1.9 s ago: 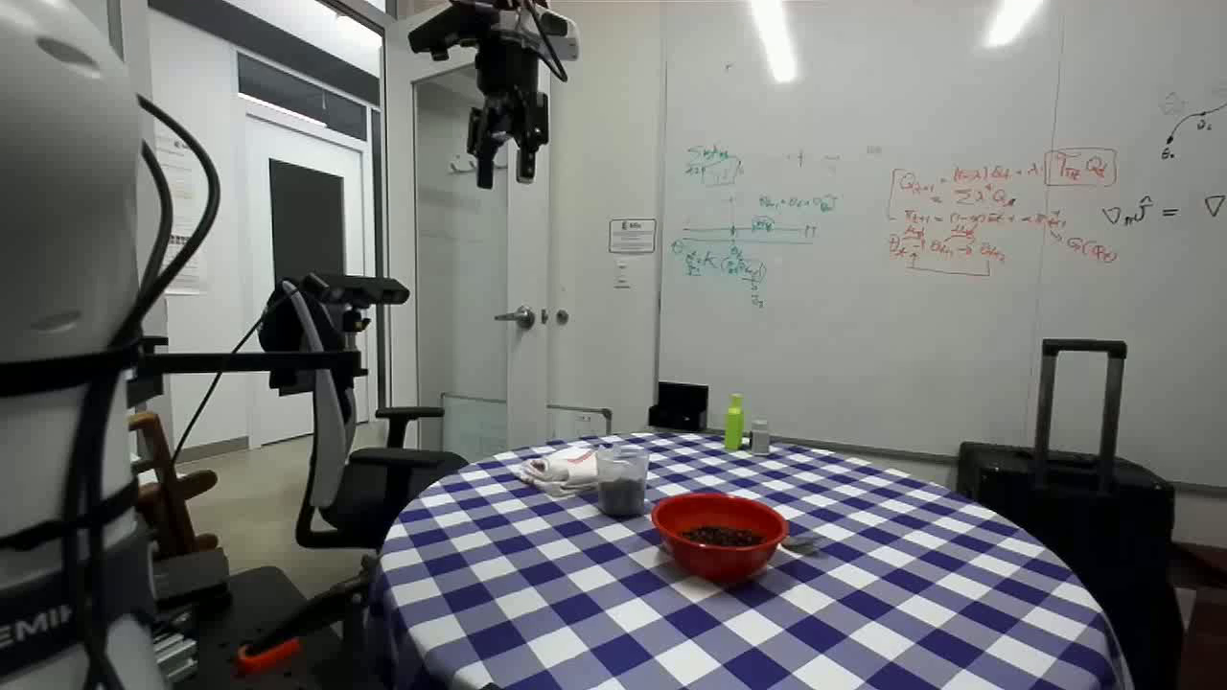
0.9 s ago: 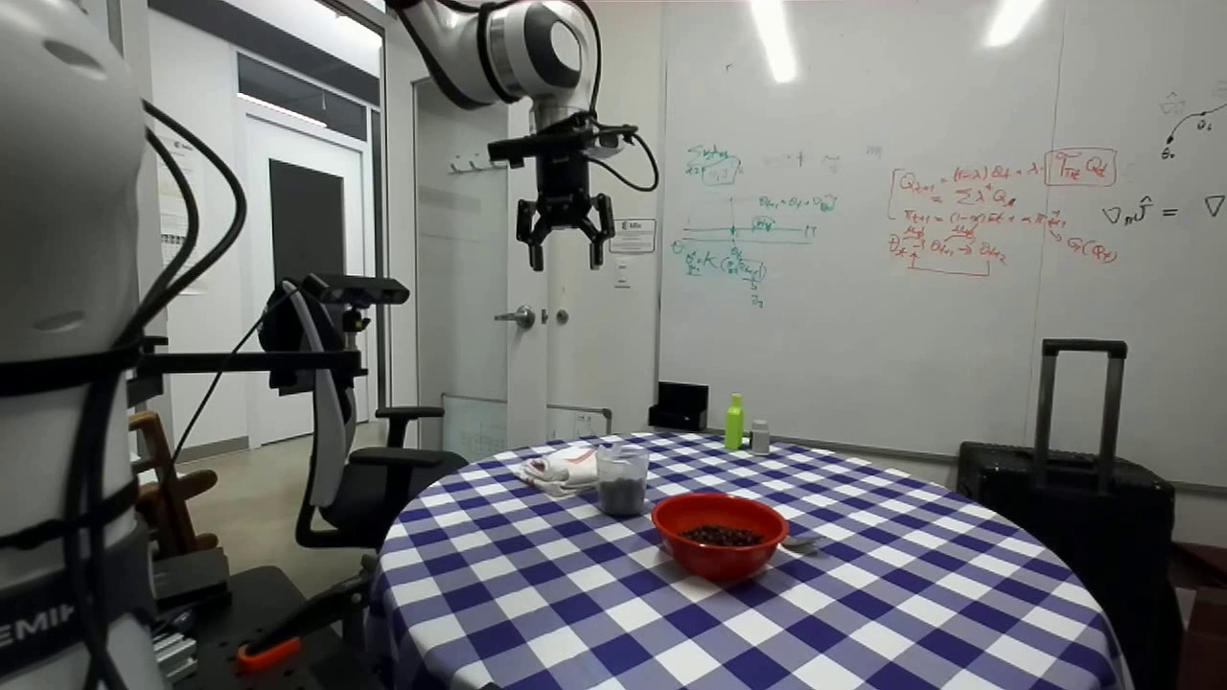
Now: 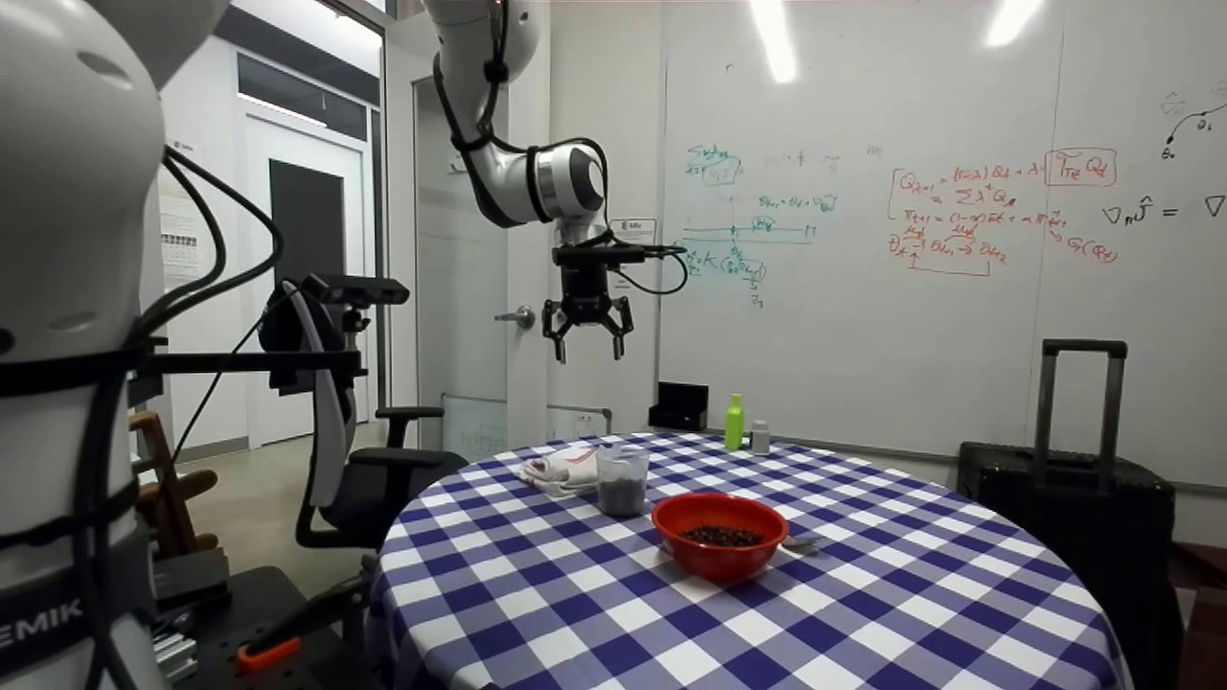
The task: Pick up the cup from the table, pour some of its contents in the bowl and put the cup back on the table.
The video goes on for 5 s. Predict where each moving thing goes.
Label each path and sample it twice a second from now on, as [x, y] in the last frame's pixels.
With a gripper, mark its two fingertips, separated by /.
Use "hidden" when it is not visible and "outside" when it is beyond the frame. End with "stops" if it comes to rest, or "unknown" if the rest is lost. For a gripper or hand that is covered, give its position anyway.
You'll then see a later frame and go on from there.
clear plastic cup with dark contents: [621, 481] [621, 481] [621, 481] [621, 481] [621, 481] [619, 474] [624, 411] [654, 380] [649, 382] [659, 385] [663, 397]
gripper: [618, 358]/[567, 363] [639, 395]/[590, 398] [642, 422]/[592, 424] [638, 438]/[589, 438] [624, 455]/[598, 455] [617, 448]/[603, 449] [626, 384]/[612, 382] [654, 355]/[639, 351] [649, 356]/[634, 350] [658, 360]/[643, 354] [659, 370]/[644, 363]

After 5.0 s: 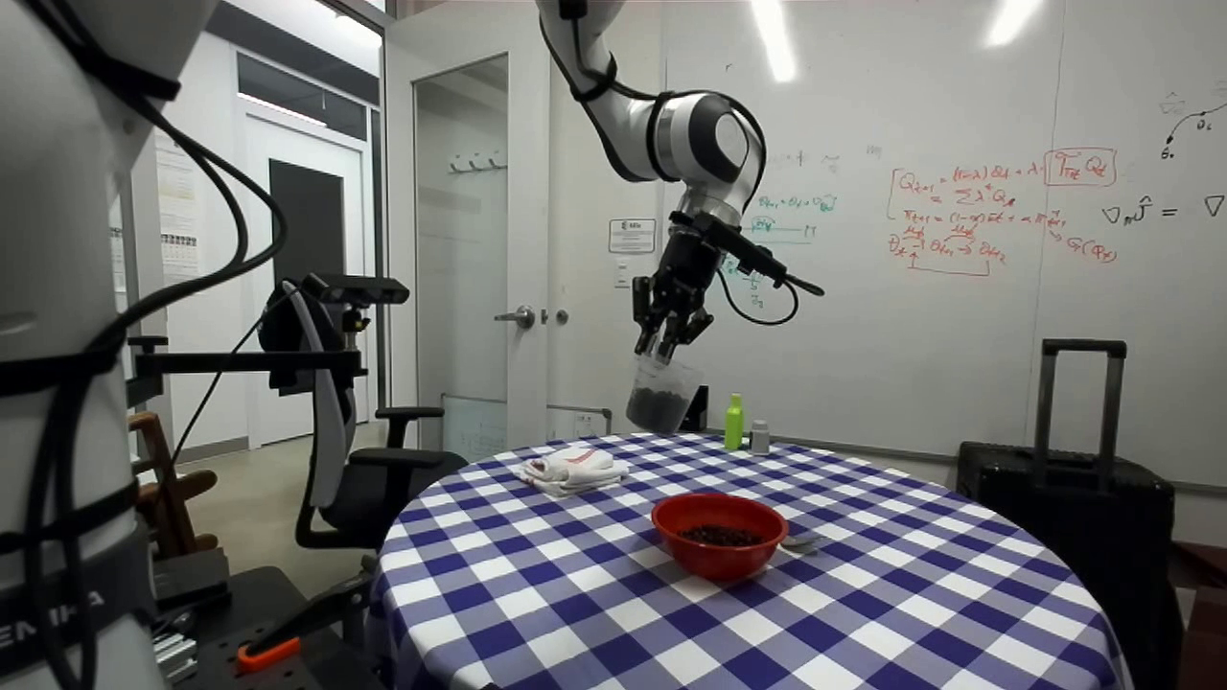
clear plastic cup with dark contents: [663, 397] [685, 420] [686, 434] [682, 442] [669, 441] [673, 423] [676, 405] [679, 392] [679, 387] [679, 384] [675, 397]
gripper: [659, 370]/[644, 363] [674, 389]/[664, 385] [689, 403]/[683, 400] [675, 407]/[669, 405] [672, 406]/[665, 404] [681, 390]/[675, 389] [688, 374]/[681, 373] [697, 361]/[689, 360] [699, 356]/[690, 354] [700, 352]/[691, 351] [694, 370]/[685, 367]

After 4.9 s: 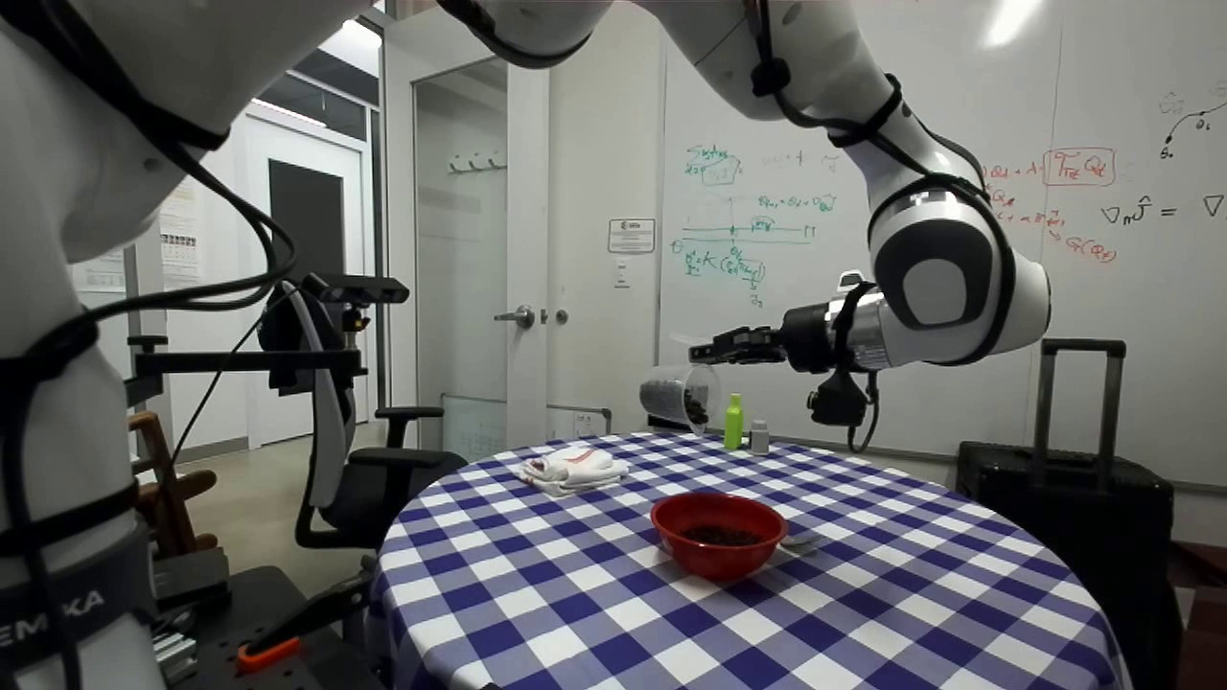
clear plastic cup with dark contents: [677, 395] [666, 409] [675, 431] [676, 438] [667, 419] [667, 439] [668, 458] [669, 475] stops
gripper: [696, 365]/[687, 362] [678, 380]/[670, 376] [684, 399]/[676, 393] [683, 411]/[674, 403] [665, 396]/[653, 389] [667, 412]/[653, 407] [669, 446]/[655, 442] [670, 451]/[655, 449] [660, 458]/[646, 457] [668, 456]/[635, 452] [693, 425]/[643, 411]

